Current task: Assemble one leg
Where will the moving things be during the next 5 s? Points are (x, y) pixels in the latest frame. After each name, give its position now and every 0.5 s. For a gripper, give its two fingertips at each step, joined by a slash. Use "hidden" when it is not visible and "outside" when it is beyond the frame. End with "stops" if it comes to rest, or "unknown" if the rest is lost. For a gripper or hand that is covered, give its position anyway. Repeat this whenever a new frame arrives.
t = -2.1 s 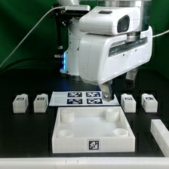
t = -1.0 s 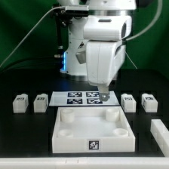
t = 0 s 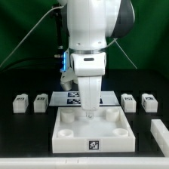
white square tabletop: (93, 130) (93, 131) (93, 131) (106, 136) (117, 140) (122, 142) stops
robot gripper: (90, 119)/(89, 105) (89, 115)/(89, 111) (88, 114)/(88, 112) (99, 117)/(98, 115) (108, 121)/(108, 119) (113, 124)/(112, 121) (116, 127)/(112, 118) (115, 130)/(110, 116) (118, 124)/(118, 109) (122, 112)/(132, 99) (132, 106)/(159, 97)

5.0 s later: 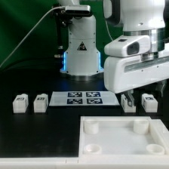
white table leg with tags: (149, 103) (149, 103) (149, 103) (149, 103) (149, 103) (150, 103) (152, 103) (152, 99) (151, 89) (151, 80) (147, 74)
robot gripper: (132, 106)/(159, 97) (135, 105)/(166, 100) (136, 104)/(166, 101) (136, 100)/(165, 98) (139, 103)/(167, 102) (143, 106)/(166, 106) (147, 106)/(160, 106) (147, 101)/(160, 101) (147, 87)/(161, 86) (147, 73)/(162, 72) (142, 62)/(158, 60)

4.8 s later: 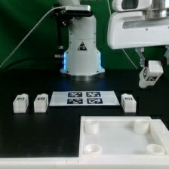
white table leg with tags: (151, 74) (142, 74) (138, 73) (137, 83) (155, 110) (162, 118) (158, 123) (157, 128) (156, 131) stops
robot gripper: (147, 65)/(162, 64) (135, 58)/(152, 55) (130, 55)/(148, 52) (128, 64)/(148, 60) (143, 91)/(164, 83) (152, 102)/(167, 93) (147, 106)/(167, 98) (145, 112)/(166, 105) (140, 116)/(167, 109) (133, 119)/(167, 108) (133, 120)/(167, 108)

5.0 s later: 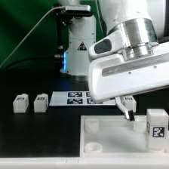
white table leg with tags: (157, 131) (157, 131) (157, 131) (156, 131) (155, 131) (154, 131) (154, 131) (154, 131) (154, 131) (154, 131) (155, 131)
robot gripper: (133, 120)/(167, 108) (143, 116)/(167, 102) (137, 122)/(167, 112) (142, 119)/(167, 116) (148, 116)/(167, 119) (151, 115)/(167, 123) (150, 116)/(167, 125) (143, 121)/(167, 123) (138, 126)/(167, 120) (138, 128)/(167, 118) (143, 124)/(166, 122)

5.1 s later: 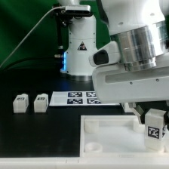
white table leg with tags: (156, 131) (157, 132) (156, 132) (156, 132) (156, 132) (158, 131) (156, 134) (158, 135) stops
robot gripper: (144, 123)/(166, 123) (153, 119)/(161, 127) (143, 121)/(167, 128) (141, 127)/(167, 122) (148, 129)/(167, 124) (148, 128)/(167, 128) (143, 126)/(154, 131) (142, 125)/(157, 133) (144, 124)/(167, 130) (143, 129)/(167, 127) (148, 129)/(167, 127)

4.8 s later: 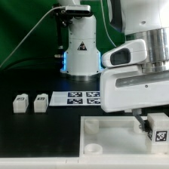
white square tabletop: (123, 142) (123, 142) (123, 141) (121, 141) (121, 141) (121, 141) (122, 141) (118, 139) (110, 137) (108, 137) (108, 137)
white table leg with tags: (158, 135) (157, 134) (156, 133) (156, 133) (156, 133) (156, 133) (156, 133) (150, 133) (139, 134) (135, 134) (135, 134)
robot gripper: (149, 131)/(167, 126) (148, 126)/(165, 128) (148, 122)/(161, 130) (149, 121)/(161, 130) (143, 123)/(167, 129) (143, 129)/(167, 128) (144, 133)/(167, 129) (138, 130)/(159, 133) (126, 128)/(145, 135) (120, 126)/(142, 138) (119, 125)/(145, 139)

